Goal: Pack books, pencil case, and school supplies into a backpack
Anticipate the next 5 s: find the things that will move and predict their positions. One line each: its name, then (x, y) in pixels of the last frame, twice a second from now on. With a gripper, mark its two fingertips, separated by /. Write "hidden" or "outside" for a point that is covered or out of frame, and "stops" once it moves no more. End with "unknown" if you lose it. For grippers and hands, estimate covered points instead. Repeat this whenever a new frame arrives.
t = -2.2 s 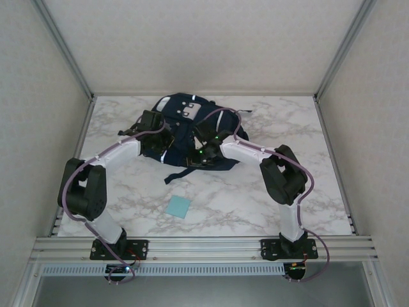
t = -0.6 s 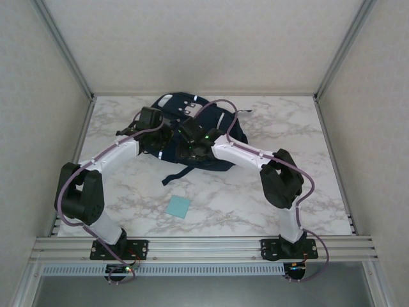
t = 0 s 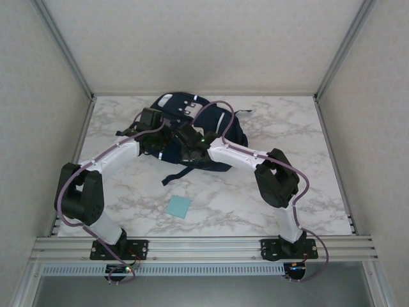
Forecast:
left gripper: (167, 142)/(172, 135) (167, 143)/(172, 136) (165, 138)/(171, 131) (164, 133)/(170, 126) (172, 139)/(178, 132) (183, 147)/(189, 140) (193, 155)/(199, 147) (195, 156)/(201, 149) (195, 155)/(201, 148) (194, 154)/(200, 147) (191, 152)/(197, 145)
right gripper: (183, 161)/(183, 154) (186, 161)/(185, 154) (200, 161)/(198, 155) (213, 162)/(210, 156) (216, 161)/(213, 156) (216, 161)/(213, 155) (216, 160)/(213, 155) (214, 160)/(212, 155) (211, 158)/(209, 153) stops

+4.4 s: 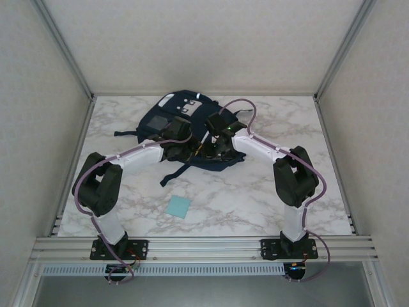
left gripper: (195, 154)/(201, 147) (192, 153)/(198, 145) (189, 151)/(195, 144) (180, 154)/(188, 147) (171, 146)/(180, 141) (162, 147)/(174, 136) (158, 161)/(172, 144) (165, 164)/(175, 151) (173, 166)/(178, 159) (165, 164)/(171, 157) (159, 162)/(165, 155)
right gripper: (206, 157)/(205, 152) (210, 158)/(208, 152) (213, 158)/(212, 152) (218, 161)/(216, 155) (211, 164)/(208, 158) (195, 167)/(192, 161) (190, 170)/(187, 164) (197, 170)/(193, 164) (204, 171)/(200, 165) (224, 159)/(218, 155) (224, 143)/(220, 139)

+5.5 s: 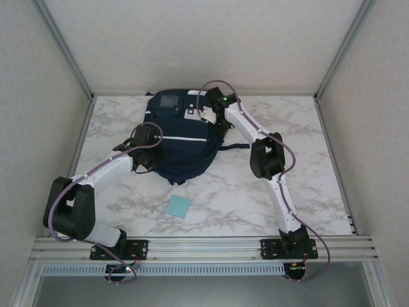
right gripper: (222, 134)/(217, 130) (217, 134)/(214, 129) (199, 136)/(198, 130) (192, 141)/(192, 134) (191, 154)/(191, 147) (196, 151)/(196, 144) (199, 135)/(199, 128) (194, 143)/(194, 136) (194, 152)/(194, 146) (200, 131)/(201, 125) (204, 130)/(204, 124)

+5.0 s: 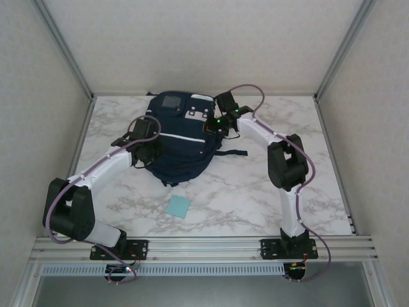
navy blue backpack: (183, 137) (193, 135) (202, 133) (212, 132) (213, 131) (212, 131) stops
left gripper: (157, 156)/(162, 150) (170, 153)/(174, 146) (183, 150)/(186, 143) (196, 147)/(197, 140) (203, 148)/(203, 141) (204, 151)/(203, 145) (196, 153)/(195, 147) (188, 152)/(187, 146) (194, 151)/(193, 145) (196, 151)/(195, 145) (196, 153)/(196, 147)
right gripper: (204, 130)/(204, 124) (209, 135)/(208, 128) (215, 139)/(211, 133) (220, 144)/(214, 137) (219, 143)/(213, 136) (218, 143)/(212, 136) stops

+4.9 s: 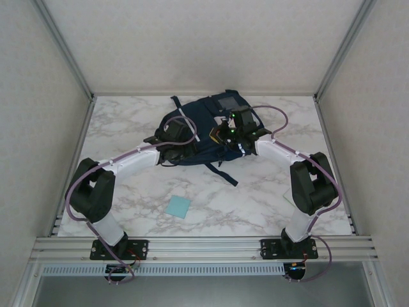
left gripper: (197, 153)/(196, 146) (194, 155)/(195, 150) (199, 157)/(200, 150) (203, 158)/(206, 151) (208, 159)/(212, 151) (201, 158)/(204, 150) (202, 159)/(204, 151) (204, 159)/(206, 151) (206, 156)/(209, 149) (205, 155)/(208, 148) (199, 157)/(203, 150)
right gripper: (216, 142)/(210, 135) (217, 143)/(210, 136) (224, 140)/(216, 133) (231, 138)/(222, 130) (238, 135)/(228, 127) (229, 146)/(221, 138) (224, 148)/(217, 140) (222, 146)/(216, 139) (221, 144)/(216, 137) stops

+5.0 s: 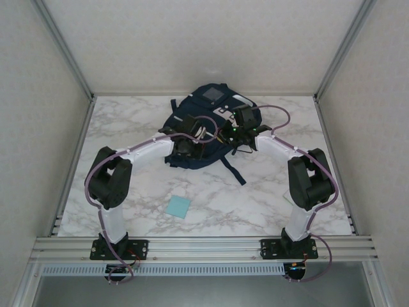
navy blue backpack: (211, 126) (211, 131) (211, 135) (212, 136) (213, 136) (215, 136) (214, 135) (214, 134) stops
left gripper: (199, 157)/(203, 150) (202, 157)/(205, 150) (205, 157)/(208, 149) (201, 157)/(204, 149) (196, 156)/(199, 149) (191, 156)/(194, 150) (186, 149)/(189, 144) (180, 141)/(184, 136) (180, 138)/(183, 133) (182, 139)/(184, 133) (185, 139)/(185, 132)
right gripper: (222, 142)/(217, 136) (233, 139)/(226, 132) (243, 136)/(234, 129) (244, 137)/(235, 130) (242, 140)/(234, 133) (241, 142)/(233, 136) (236, 141)/(231, 134) (230, 138)/(228, 132) (237, 145)/(243, 143) (253, 157)/(269, 165) (269, 169)/(296, 186)

